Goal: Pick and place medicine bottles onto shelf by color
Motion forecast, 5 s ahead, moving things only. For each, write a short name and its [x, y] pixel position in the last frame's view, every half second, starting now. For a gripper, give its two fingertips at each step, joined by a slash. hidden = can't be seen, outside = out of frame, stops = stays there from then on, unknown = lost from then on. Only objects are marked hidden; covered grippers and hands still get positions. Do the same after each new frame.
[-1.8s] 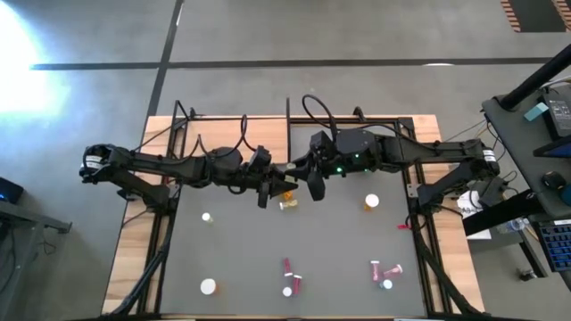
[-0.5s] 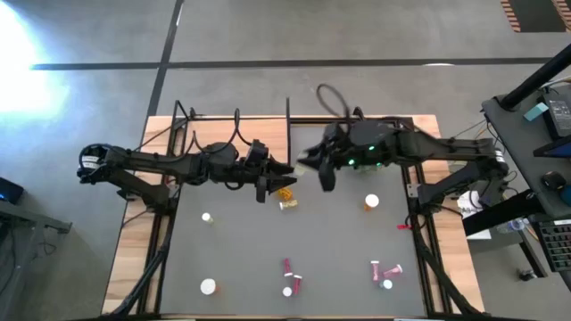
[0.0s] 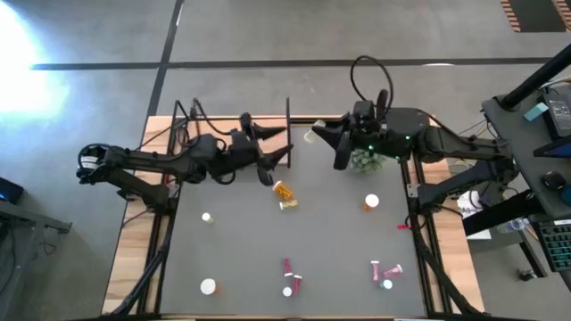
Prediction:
pale yellow medicine bottle: [314, 131] [295, 122] [279, 114] [276, 114] [277, 114] [283, 117] [274, 128] [251, 140] hidden hidden hidden
robot's left gripper: [287, 128]/[293, 143] [274, 114]/[284, 131] [272, 110]/[283, 127] [270, 109]/[275, 116] [269, 108]/[275, 116] [278, 115]/[282, 122] [268, 126]/[272, 132] [247, 138]/[251, 143] [216, 154]/[219, 159] [211, 153]/[214, 158] [209, 146]/[212, 150]
robot's right gripper: [317, 123]/[319, 118] [307, 105]/[308, 100] [286, 108]/[287, 103] [285, 107]/[286, 103] [285, 114]/[288, 106] [314, 128]/[320, 116] [321, 140]/[328, 128] stops

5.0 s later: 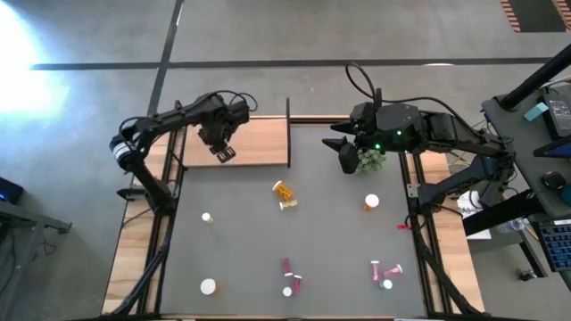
robot's left gripper: [209, 146]/[212, 150] [208, 140]/[212, 144] [203, 134]/[207, 138] [202, 130]/[206, 133] [199, 127]/[203, 130] [199, 128]/[206, 132] [199, 125]/[205, 129] [199, 125]/[205, 129] [196, 121]/[204, 127] [204, 117]/[213, 123] [212, 142]/[221, 149]

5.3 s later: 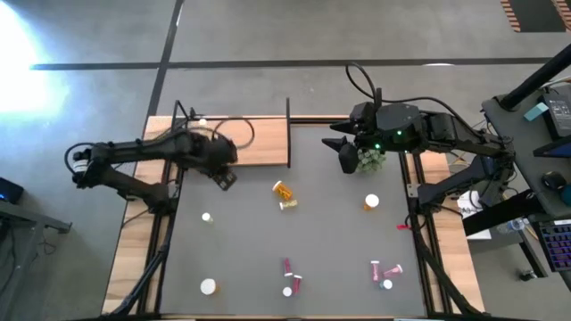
robot's left gripper: [215, 165]/[224, 173] [209, 199]/[219, 205] [200, 216]/[212, 220] [198, 219]/[210, 221] [201, 217]/[211, 220] [206, 216]/[211, 218] [212, 195]/[218, 197] [209, 161]/[213, 165] [206, 146]/[210, 149] [203, 137]/[207, 140] [201, 136]/[205, 139]

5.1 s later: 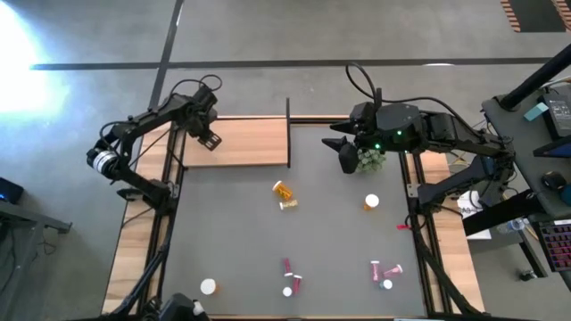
robot's left gripper: [201, 136]/[205, 139] [200, 136]/[205, 139] [201, 136]/[205, 139] [200, 135]/[206, 140] [200, 129]/[207, 136] [209, 120]/[216, 127] [234, 134]/[240, 143] [248, 149]/[254, 158] [264, 162]/[271, 169] [267, 183]/[273, 190] [243, 196]/[251, 203]
robot's right gripper: [323, 139]/[329, 127] [323, 139]/[329, 127] [323, 139]/[329, 127] [323, 139]/[329, 127] [323, 139]/[329, 127] [323, 139]/[329, 127] [323, 139]/[329, 127] [323, 139]/[329, 127] [318, 134]/[324, 121] [307, 153]/[312, 142] [305, 173]/[311, 161]

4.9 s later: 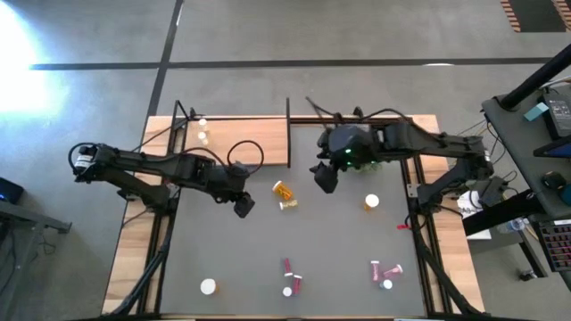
orange medicine bottle with white cap: [283, 190] [283, 190] [283, 190] hidden hidden hidden hidden hidden [283, 185] [294, 171] [318, 158]
robot's left gripper: [245, 195]/[252, 202] [227, 196]/[235, 204] [226, 195]/[233, 203] [226, 195]/[233, 203] [226, 195]/[234, 203] [226, 195]/[234, 203] [226, 195]/[234, 203] [226, 195]/[234, 203] [229, 195]/[237, 203] [265, 181]/[270, 191] [284, 161]/[289, 173]
robot's right gripper: [308, 170]/[315, 158] [295, 179]/[302, 168] [285, 192]/[292, 182] [279, 197]/[286, 188] [279, 197]/[287, 189] [277, 195]/[286, 187] [279, 196]/[288, 189] [281, 195]/[287, 190] [280, 193]/[285, 188] [292, 177]/[297, 170] [316, 168]/[320, 159]

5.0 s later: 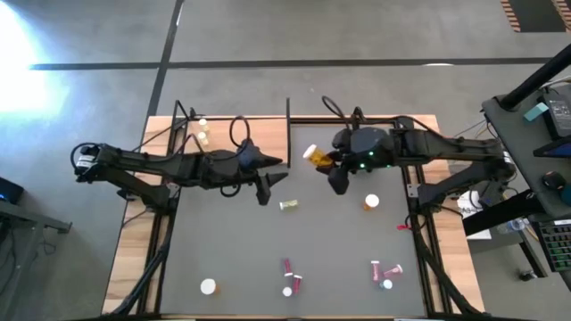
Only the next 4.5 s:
orange medicine bottle with white cap: [319, 158] [315, 165] [312, 167] [311, 167] [311, 167] [312, 167] [313, 167] [312, 168] [311, 171] [307, 179]
robot's left gripper: [283, 161]/[288, 173] [293, 154]/[297, 168] [295, 160]/[298, 174] [296, 161]/[299, 173] [298, 167]/[300, 179] [297, 166]/[300, 177] [314, 182]/[315, 191] [309, 182]/[310, 192] [291, 180]/[293, 189] [289, 169]/[293, 179]
robot's right gripper: [316, 168]/[320, 159] [313, 175]/[316, 166] [310, 178]/[313, 169] [310, 177]/[314, 168] [310, 177]/[314, 168] [310, 178]/[314, 168] [311, 178]/[314, 168] [311, 178]/[314, 168] [312, 181]/[315, 172] [307, 190]/[308, 181]

